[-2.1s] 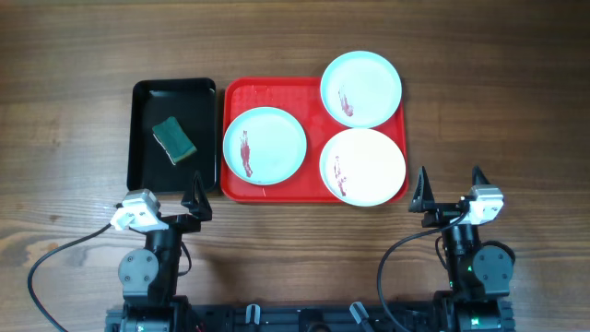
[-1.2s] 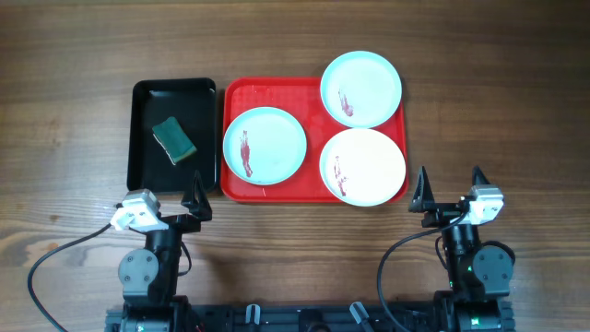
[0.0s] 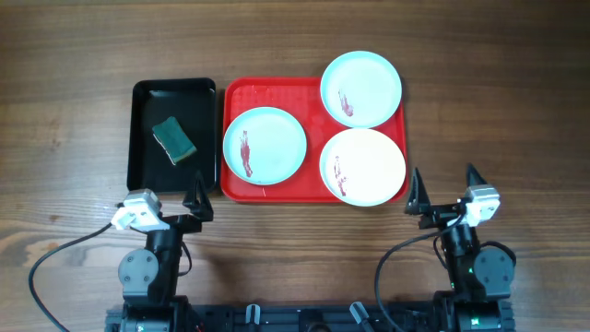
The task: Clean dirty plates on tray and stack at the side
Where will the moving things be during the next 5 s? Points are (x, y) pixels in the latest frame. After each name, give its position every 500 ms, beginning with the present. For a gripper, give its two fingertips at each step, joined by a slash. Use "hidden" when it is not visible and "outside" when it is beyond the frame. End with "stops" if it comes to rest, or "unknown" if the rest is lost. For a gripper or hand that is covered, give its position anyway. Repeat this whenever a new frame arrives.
green sponge: (174, 140) (174, 140) (174, 140) (174, 140) (174, 140) (174, 140) (175, 141) (177, 143) (180, 144) (181, 144) (181, 129)
robot's left gripper: (152, 178)/(196, 172) (152, 163)/(199, 161) (140, 144)/(191, 130) (154, 140)/(203, 120) (128, 142)/(168, 112) (137, 130)/(168, 105) (160, 142)/(184, 126) (165, 145)/(190, 131) (177, 135)/(178, 135) (175, 137)/(175, 137) (172, 116)/(172, 116)
robot's right gripper: (416, 169)/(466, 165) (400, 174)/(450, 153) (399, 141)/(446, 123) (380, 96)/(418, 90) (312, 101)/(340, 100) (284, 125)/(308, 126) (285, 122)/(310, 124) (286, 122)/(311, 124) (287, 124)/(314, 125) (285, 127)/(311, 128) (290, 130)/(304, 130)

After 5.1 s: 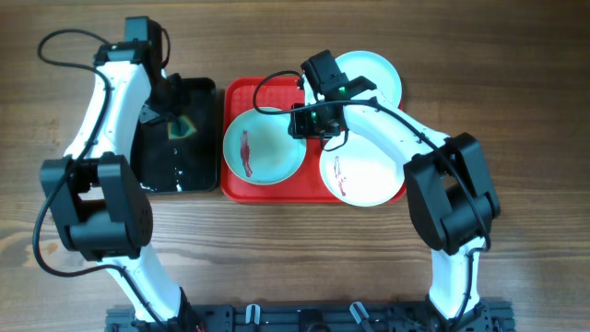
green sponge: (181, 125) (187, 125) (203, 129) (219, 131) (240, 136) (256, 140) (265, 143) (256, 152) (264, 151) (260, 156) (263, 157)
robot's left gripper: (176, 114)/(177, 114) (184, 114)/(185, 113) (197, 113)/(197, 113) (222, 119)/(222, 119) (242, 120)/(242, 120) (254, 135)/(254, 135) (263, 127)/(263, 127) (252, 152)/(252, 152) (263, 133)/(263, 133) (246, 149)/(246, 149) (260, 143)/(260, 142)
robot's right gripper: (290, 131)/(304, 131) (294, 132)/(302, 132) (295, 143)/(312, 143) (303, 144)/(304, 144) (311, 134)/(312, 134) (311, 134)/(312, 134) (312, 134)/(312, 134) (310, 135)/(310, 135) (310, 135)/(310, 135) (309, 136)/(309, 136) (302, 140)/(302, 140)

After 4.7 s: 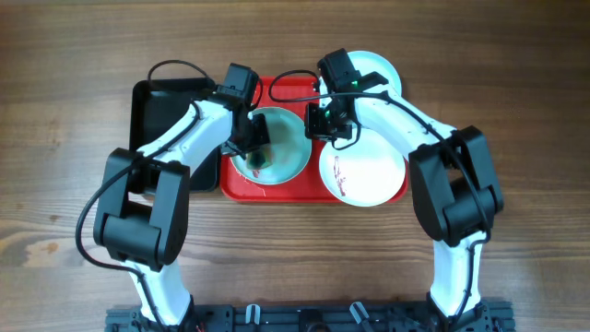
green sponge: (258, 158) (266, 156) (284, 151) (256, 156) (264, 155) (268, 153) (255, 158) (277, 155) (257, 157) (267, 157) (266, 143)
robot's left gripper: (258, 145)/(258, 145) (259, 144)/(259, 144) (283, 138)/(283, 138) (233, 134)/(233, 134) (269, 153)/(269, 153) (260, 126)/(260, 125) (250, 152)/(250, 151) (285, 132)/(286, 132) (244, 142)/(244, 142) (275, 148)/(275, 148) (252, 134)/(252, 134)

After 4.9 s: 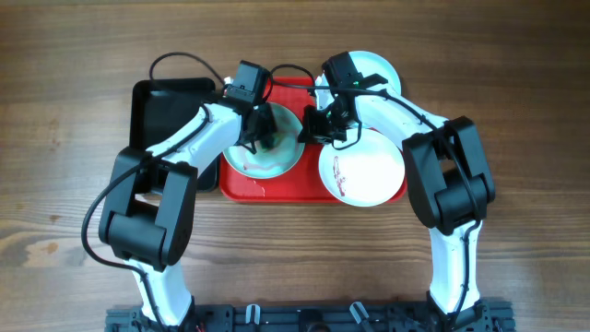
green sponge: (269, 139) (255, 160) (268, 169) (275, 168) (258, 160) hidden hidden (200, 133) (182, 131) stops
pale green plate: (264, 140) (265, 146) (265, 148) (265, 145) (265, 140) (265, 138) (264, 136) (277, 137) (280, 116) (277, 92) (279, 78)
robot's left gripper: (260, 129)/(260, 129) (239, 155)/(239, 155) (277, 167)/(277, 167) (281, 160)/(281, 160) (244, 155)/(244, 155) (238, 117)/(238, 117) (211, 94)/(212, 94) (186, 117)/(186, 117) (166, 118)/(166, 118) (168, 120)/(168, 120) (168, 122)/(169, 122)
robot's right gripper: (301, 140)/(301, 140) (300, 140)/(301, 140) (301, 140)/(301, 140) (301, 140)/(301, 140) (300, 140)/(301, 140) (301, 140)/(301, 140) (301, 139)/(302, 140) (317, 134)/(318, 134) (325, 107)/(326, 107) (313, 97)/(313, 97) (305, 75)/(305, 75)

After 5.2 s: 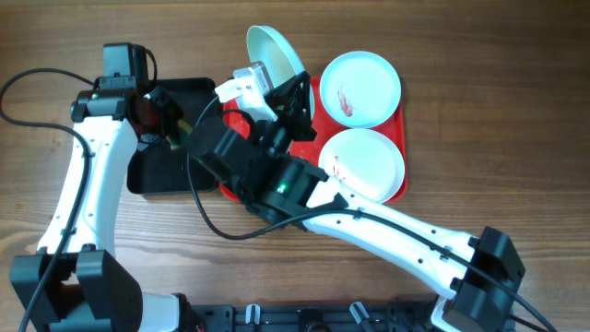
pale green plate: (280, 74) (289, 87) (292, 90) (331, 91) (427, 95) (462, 117) (461, 126) stops
white plate: (362, 167) (362, 167) (362, 167) (362, 167) (362, 167) (362, 167) (362, 167) (362, 167) (362, 167) (358, 168) (330, 170)
robot's right gripper: (305, 74)/(305, 74) (301, 94)/(302, 94) (333, 67)/(333, 67) (362, 80)/(362, 79) (489, 100)/(489, 100) (503, 136)/(504, 136) (486, 129)/(500, 140) (414, 135)/(427, 141) (395, 174)/(407, 177) (402, 175)/(403, 175) (365, 174)/(365, 174)

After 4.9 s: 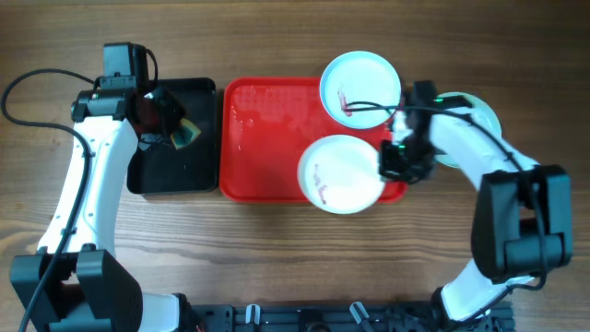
green sponge: (185, 132) (185, 132) (190, 134) (213, 135) (221, 132) (258, 154) (258, 150) (268, 155) (267, 152) (254, 157) (262, 171)
white plate: (341, 174) (285, 152) (283, 154) (283, 154) (278, 149) (278, 149) (278, 149) (278, 148) (276, 146) (273, 152) (273, 157)
robot's left gripper: (174, 121)/(174, 121) (174, 122)/(174, 122) (181, 122)/(181, 122) (204, 121)/(204, 121) (217, 118)/(217, 118) (260, 141)/(260, 141) (258, 137)/(258, 137) (275, 161)/(275, 161) (266, 138)/(266, 138) (246, 153)/(246, 153) (261, 163)/(262, 163)
robot's right gripper: (380, 178)/(380, 178) (325, 162)/(325, 162) (312, 141)/(326, 145) (316, 152)/(325, 154) (317, 154)/(317, 155) stops

